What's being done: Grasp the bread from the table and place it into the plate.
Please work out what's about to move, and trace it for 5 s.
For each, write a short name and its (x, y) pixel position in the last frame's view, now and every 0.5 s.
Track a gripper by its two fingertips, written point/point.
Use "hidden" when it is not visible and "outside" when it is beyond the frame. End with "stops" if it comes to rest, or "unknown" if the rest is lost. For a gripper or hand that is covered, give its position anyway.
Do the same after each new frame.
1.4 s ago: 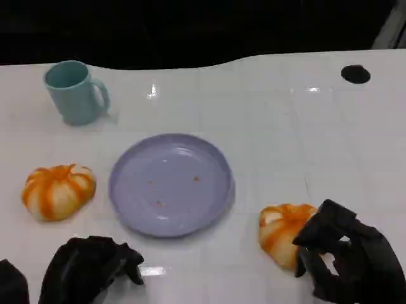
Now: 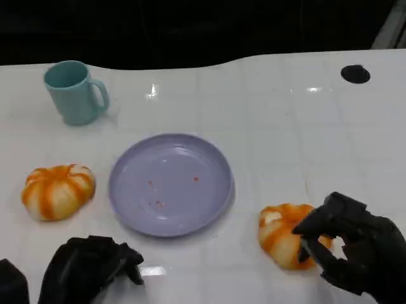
orange-striped bread roll: (294, 236) (294, 236) (294, 236) (294, 236) (294, 236) (293, 235) (289, 231) (284, 223) (265, 203) (235, 188) (206, 184)
right gripper: (304, 239)/(293, 232) (305, 255)/(280, 222) (306, 272)/(267, 212) (306, 272)/(263, 204) (310, 271)/(268, 209) (308, 272)/(268, 215) (294, 259)/(265, 216) (286, 248)/(264, 212) (269, 233)/(250, 195) (241, 218)/(223, 179) (217, 213)/(194, 171)

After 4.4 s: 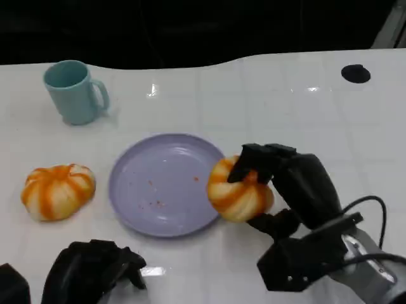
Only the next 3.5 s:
orange-striped bread roll: (240, 189) (212, 185) (184, 181) (165, 183) (161, 191) (157, 199) stops
right gripper: (246, 219)/(228, 181) (222, 214)/(200, 172) (197, 208)/(171, 164) (187, 204)/(160, 159) (196, 203)/(173, 157) (206, 201)/(187, 156) (242, 206)/(226, 196) (281, 231)/(267, 231)

